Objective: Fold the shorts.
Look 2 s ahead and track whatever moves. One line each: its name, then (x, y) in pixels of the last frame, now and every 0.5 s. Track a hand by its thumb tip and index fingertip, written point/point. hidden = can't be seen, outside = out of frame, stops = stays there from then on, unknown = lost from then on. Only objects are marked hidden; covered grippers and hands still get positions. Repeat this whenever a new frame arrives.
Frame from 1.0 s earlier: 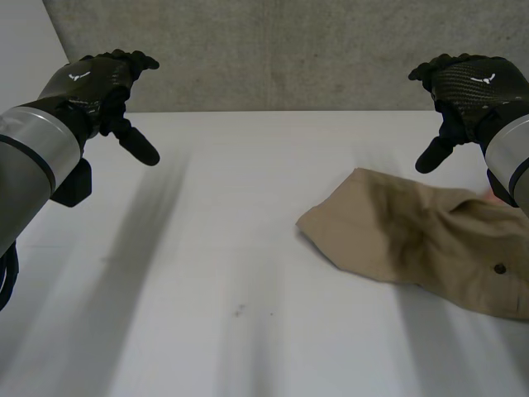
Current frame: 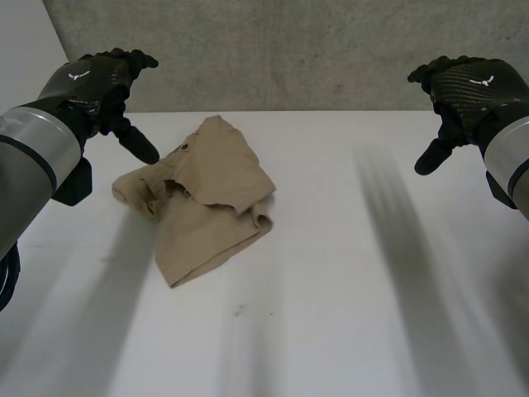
tan shorts: (203, 198) (209, 199) (213, 200) (243, 238) (273, 276)
left robot hand: (155, 160)/(156, 64) (169, 177)/(178, 102) (198, 198)/(203, 149) (196, 222)/(204, 165) (194, 246)/(205, 181)
right robot hand: (420, 170)/(409, 79) (415, 191)/(391, 105) (407, 246)/(379, 168) (424, 237)/(399, 158) (441, 228)/(420, 149)

